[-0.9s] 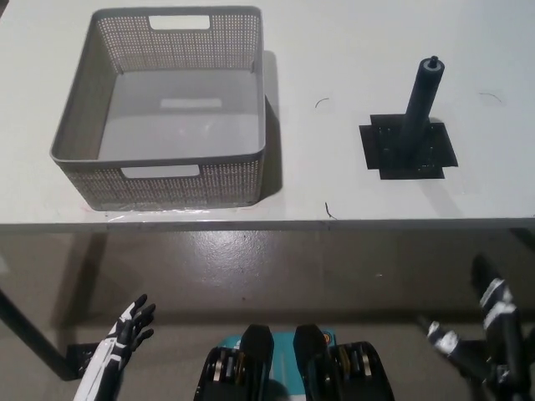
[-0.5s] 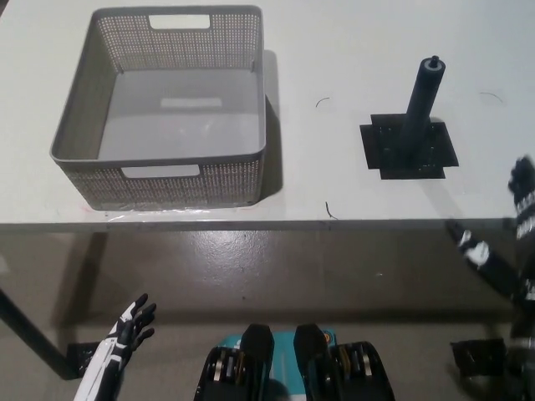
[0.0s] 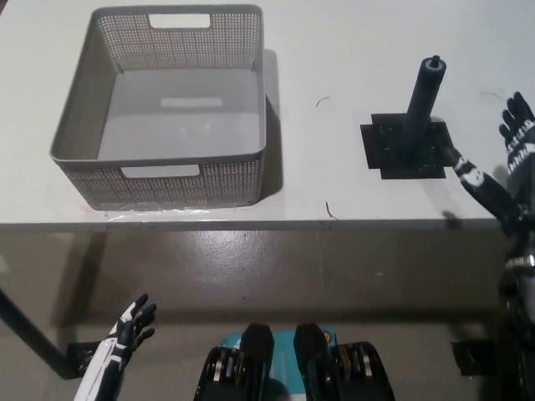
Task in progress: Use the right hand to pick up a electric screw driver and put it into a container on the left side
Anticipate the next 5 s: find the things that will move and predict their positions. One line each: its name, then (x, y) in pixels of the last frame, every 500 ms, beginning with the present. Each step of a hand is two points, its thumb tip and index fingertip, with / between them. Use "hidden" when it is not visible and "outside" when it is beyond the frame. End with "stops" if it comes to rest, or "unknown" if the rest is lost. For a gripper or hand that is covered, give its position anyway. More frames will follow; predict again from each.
black cylindrical electric screwdriver: (420, 108) (420, 108) (420, 108) (420, 108) (420, 108) (421, 109) (421, 111) (401, 70) (349, 39) (233, 46) (194, 52)
right robot hand: (447, 150)/(517, 94) (429, 135)/(487, 98) (413, 133)/(461, 99) (402, 127)/(442, 98) (400, 106)/(437, 85) (404, 80)/(433, 67) (406, 78)/(422, 64) (383, 29)/(397, 24) (324, 0)/(339, 0) (196, 0)/(211, 0) (151, 0)/(167, 0)

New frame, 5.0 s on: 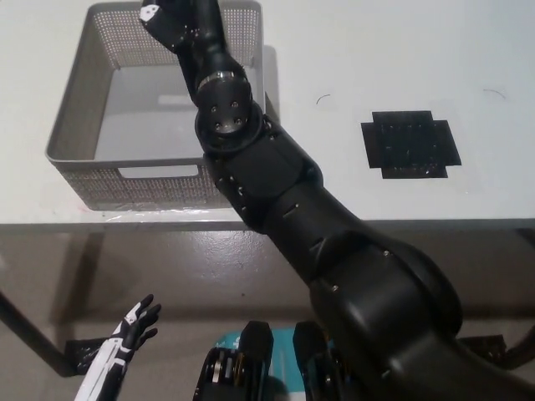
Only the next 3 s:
black cylindrical electric screwdriver: (194, 52) (221, 100) (235, 122) (229, 123) (219, 122) (232, 123) (248, 124)
left robot hand: (136, 322)/(152, 296) (143, 314)/(159, 287) (148, 309)/(164, 282) (150, 309)/(167, 283) (150, 313)/(167, 287) (147, 318)/(164, 291) (140, 323)/(157, 297)
right robot hand: (151, 0)/(167, 0) (186, 31)/(208, 3) (191, 29)/(236, 2) (238, 9)/(307, 0) (351, 40)/(434, 24) (414, 226)/(487, 152) (392, 335)/(447, 276)

